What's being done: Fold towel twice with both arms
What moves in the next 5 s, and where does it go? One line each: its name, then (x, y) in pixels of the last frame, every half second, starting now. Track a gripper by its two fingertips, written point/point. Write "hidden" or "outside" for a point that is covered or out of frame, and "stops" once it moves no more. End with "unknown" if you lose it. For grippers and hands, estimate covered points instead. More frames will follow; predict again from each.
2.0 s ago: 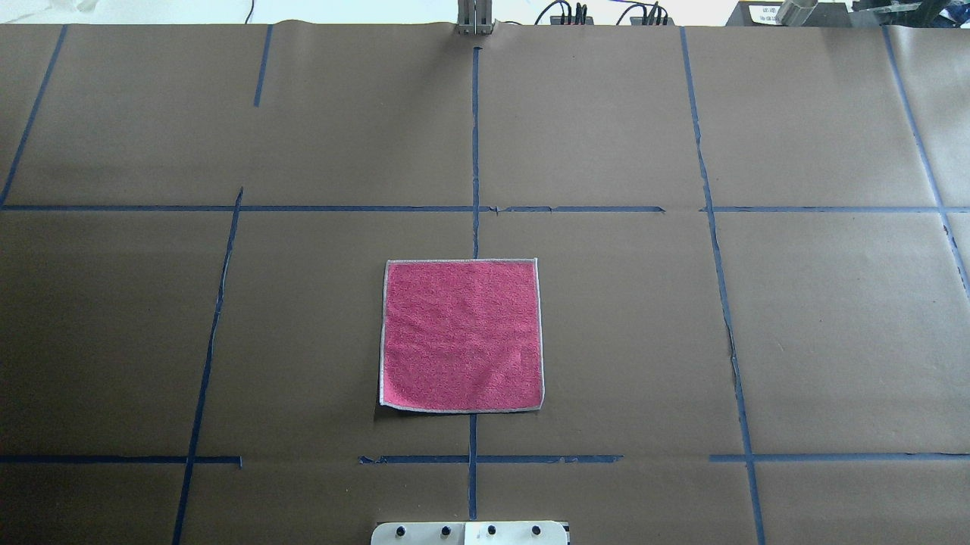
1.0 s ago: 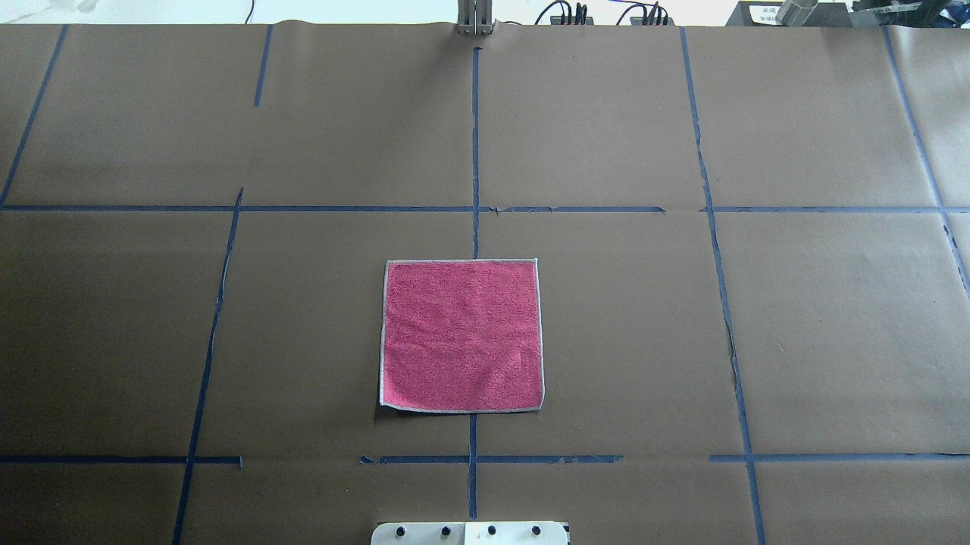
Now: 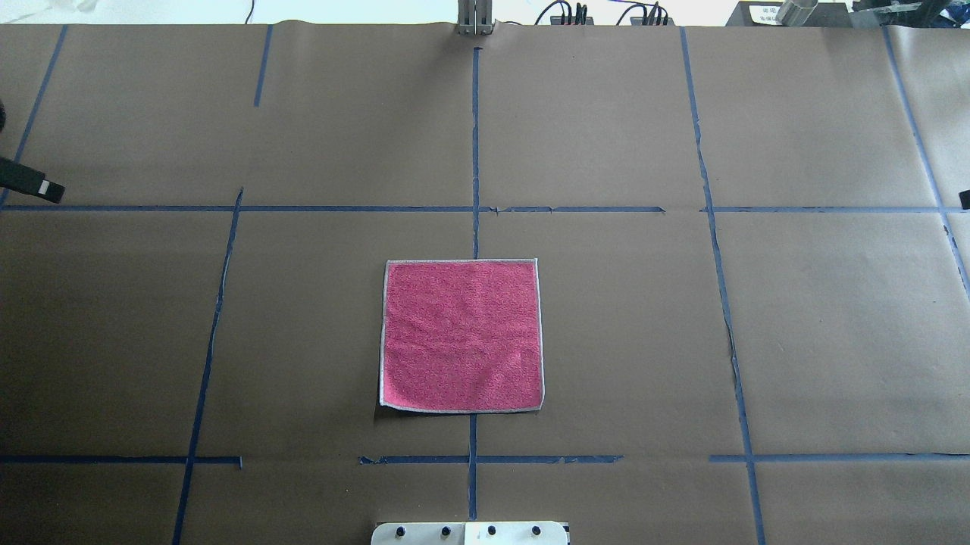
robot's left gripper: (2, 177)/(57, 192) (151, 238)/(209, 240) (277, 317)/(335, 313) (326, 372)/(380, 365) (348, 384)/(386, 377) (363, 402)/(396, 395) (377, 400)/(391, 398) (385, 398)/(386, 398) stops
robot's right gripper: (960, 201)/outside (825, 227)/(876, 229) (695, 279)/(750, 285) (598, 324)/(652, 335) (541, 361)/(591, 377) (532, 372)/(581, 387) (532, 373)/(581, 388) (530, 380)/(575, 396) (527, 387)/(568, 402) (526, 387)/(561, 401) (526, 392)/(558, 405)

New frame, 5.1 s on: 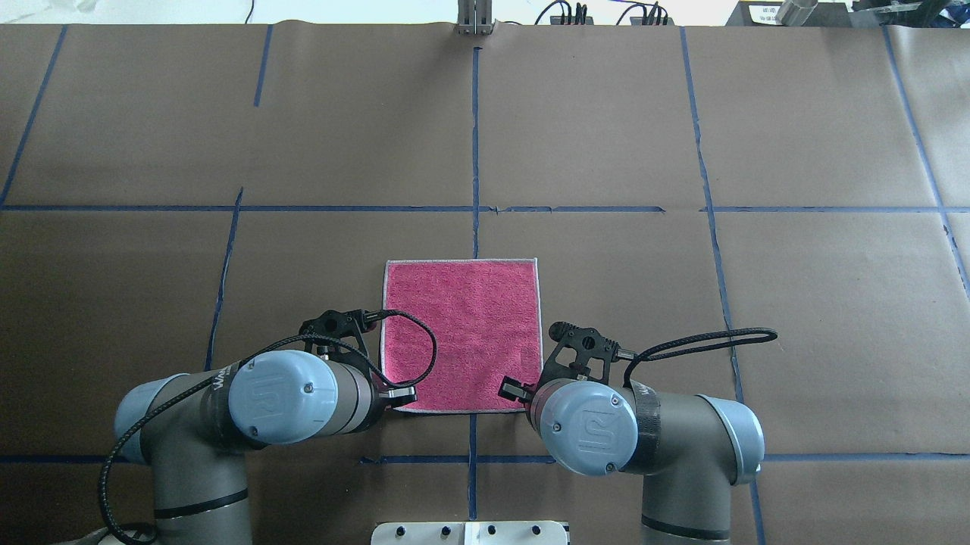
pink and grey towel: (462, 335) (462, 335) (462, 335) (462, 335) (466, 347) (467, 354) (465, 355) (462, 352) (460, 341) stops
robot's left gripper: (387, 397)/(387, 397) (387, 397)/(388, 397) (388, 397)/(388, 397) (389, 397)/(390, 397) (394, 400)/(395, 400) (380, 407)/(381, 406) (383, 375)/(383, 375) (393, 334)/(394, 334) (392, 312)/(393, 312) (379, 301)/(401, 298) (350, 287)/(408, 285)
robot's right gripper: (527, 393)/(558, 405) (529, 396)/(555, 406) (532, 402)/(543, 406) (537, 404)/(537, 404) (544, 392)/(544, 392) (549, 397)/(549, 397) (543, 379)/(544, 379) (537, 346)/(538, 346) (533, 327)/(533, 327) (526, 301)/(542, 306) (545, 259)/(598, 269)

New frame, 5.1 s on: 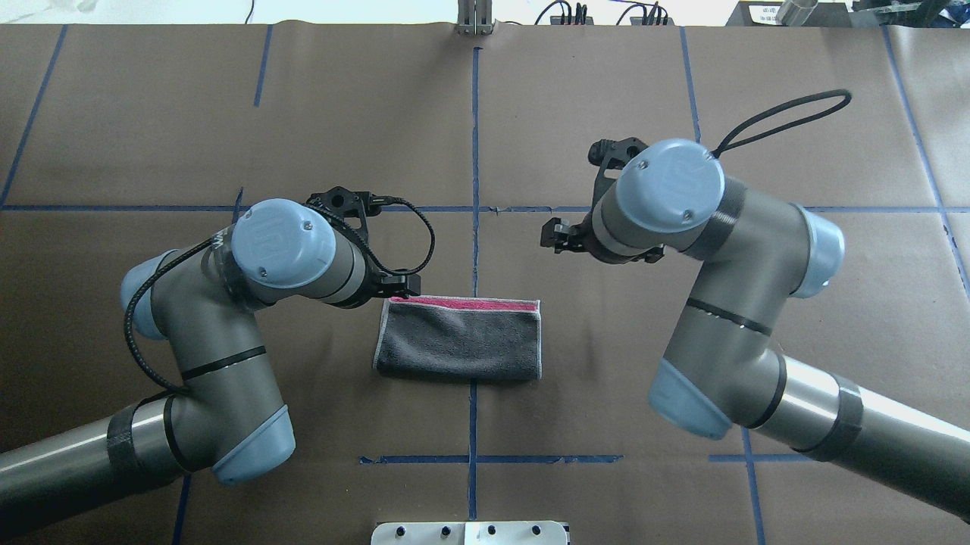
pink and grey towel: (459, 339) (459, 339) (459, 339) (459, 339) (459, 339) (459, 340) (468, 339) (486, 335) (503, 330) (519, 325) (529, 320)
robot's left gripper: (347, 290)/(404, 288) (349, 324)/(397, 317) (371, 351)/(402, 344) (373, 361)/(404, 354) (373, 363)/(403, 356) (383, 361)/(395, 359) (394, 361)/(396, 361) (425, 354)/(427, 354) (476, 337)/(477, 337) (515, 325)/(517, 325) (534, 322)/(535, 322)
robot's right gripper: (560, 249)/(618, 258) (654, 208)/(715, 207) (681, 200)/(741, 198) (682, 200)/(742, 198) (682, 200)/(742, 198) (682, 200)/(742, 198) (688, 198)/(748, 195) (732, 189)/(793, 184) (763, 186)/(824, 180) (774, 187)/(835, 181) (776, 186)/(837, 180)

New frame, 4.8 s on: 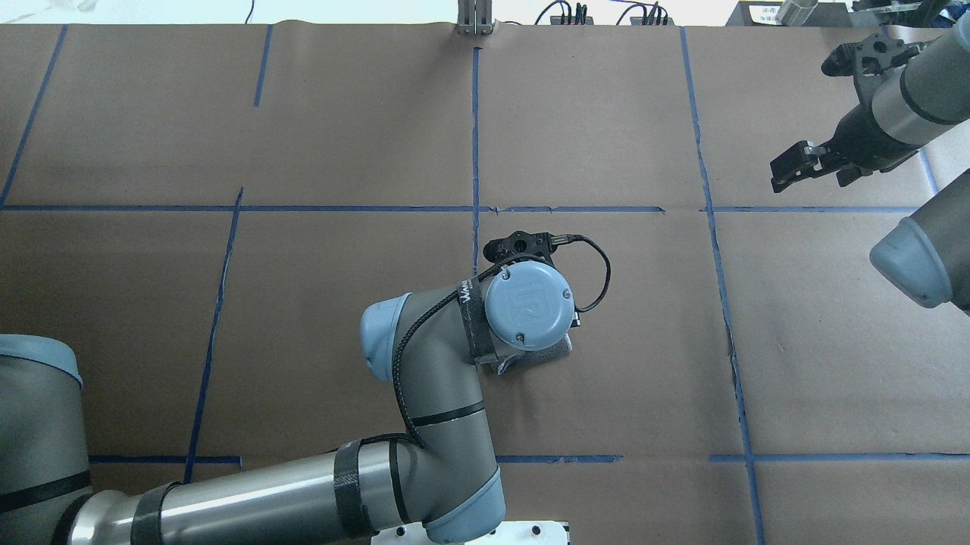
robot's left gripper: (528, 323)/(530, 322) (540, 322)/(542, 321) (552, 319)/(554, 319) (556, 314)/(583, 312) (532, 297)/(594, 292) (418, 263)/(482, 270) (209, 218)/(269, 242) outside/(17, 219) outside outside outside
robot's right gripper: (775, 187)/(836, 181) (778, 185)/(838, 179) (778, 184)/(839, 178) (777, 184)/(838, 179) (778, 185)/(839, 178) (813, 179)/(874, 168) (962, 194)/outside outside outside outside outside

